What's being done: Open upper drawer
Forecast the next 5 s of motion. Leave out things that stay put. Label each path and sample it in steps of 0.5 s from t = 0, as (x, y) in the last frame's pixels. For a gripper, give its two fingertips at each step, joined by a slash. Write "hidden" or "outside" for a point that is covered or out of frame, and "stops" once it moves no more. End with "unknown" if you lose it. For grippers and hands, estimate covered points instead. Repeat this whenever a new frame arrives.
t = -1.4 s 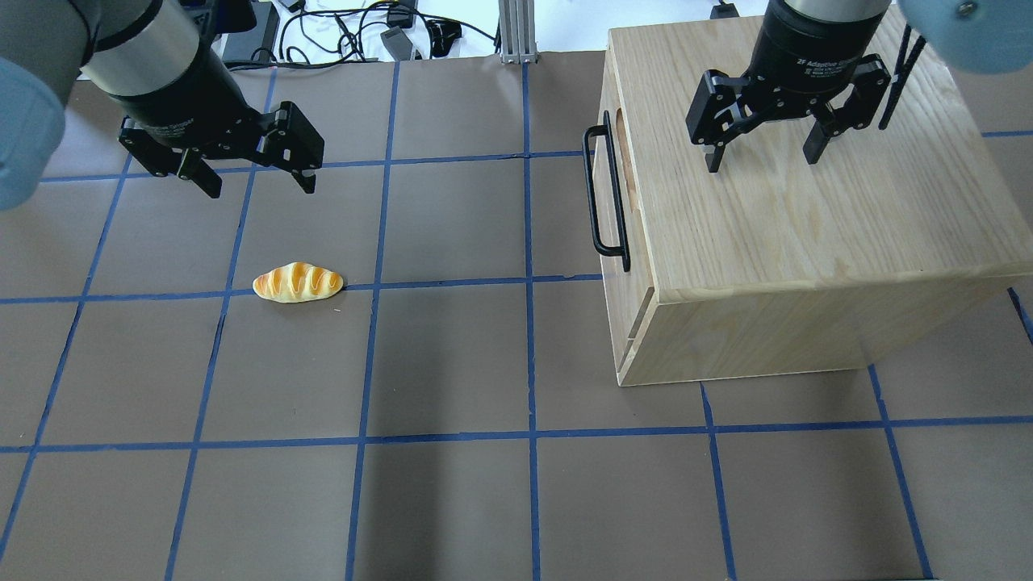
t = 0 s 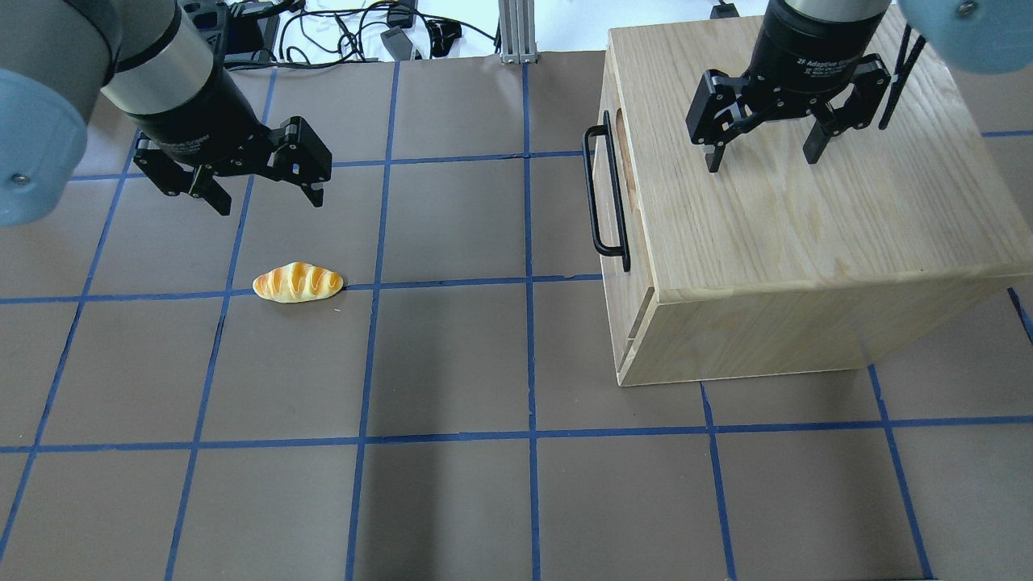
upper wooden drawer with black handle: (743, 187) (743, 187) (743, 187) (743, 187) (743, 187) (743, 187) (743, 187) (737, 187) (725, 189) (715, 189) (705, 190)
robot's left gripper: (232, 207)/(317, 199) (251, 206)/(333, 194) (312, 195)/(387, 173) (418, 182)/(485, 148) (518, 193)/(578, 149) (539, 208)/(599, 167) (539, 214)/(599, 175) (538, 218)/(597, 180) (526, 216)/(586, 182) (508, 212)/(570, 186) (502, 209)/(565, 185)

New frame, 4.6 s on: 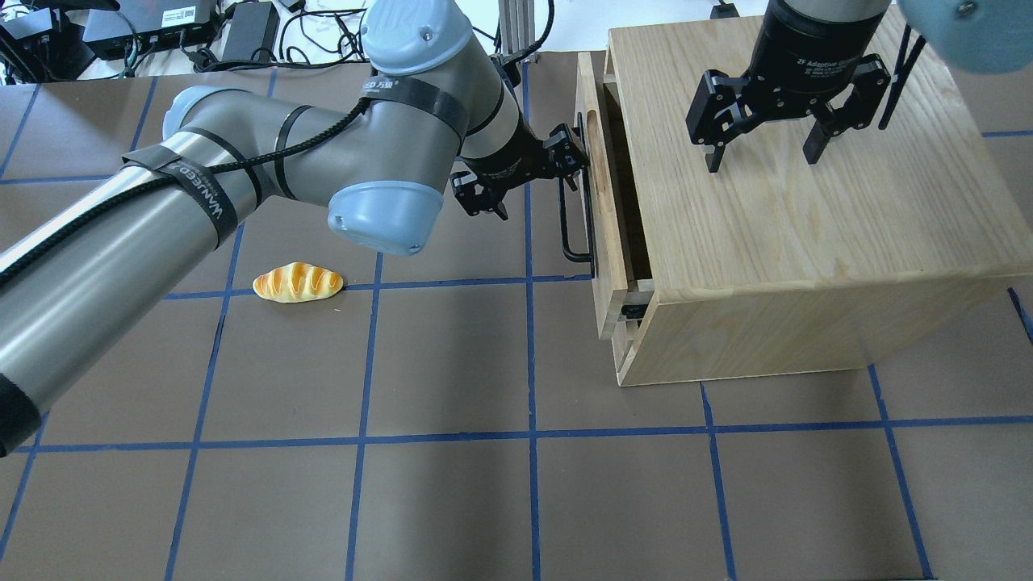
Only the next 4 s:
upper wooden drawer with black handle: (713, 189) (703, 190) (679, 191) (637, 194) (604, 196) (575, 197) (564, 198) stops
robot's left gripper: (507, 212)/(569, 186) (496, 208)/(560, 185) (466, 203)/(530, 186) (429, 194)/(494, 178) (387, 188)/(452, 174) (363, 186)/(429, 175) (344, 182)/(412, 171) (305, 186)/(379, 175) (203, 191)/(284, 187)

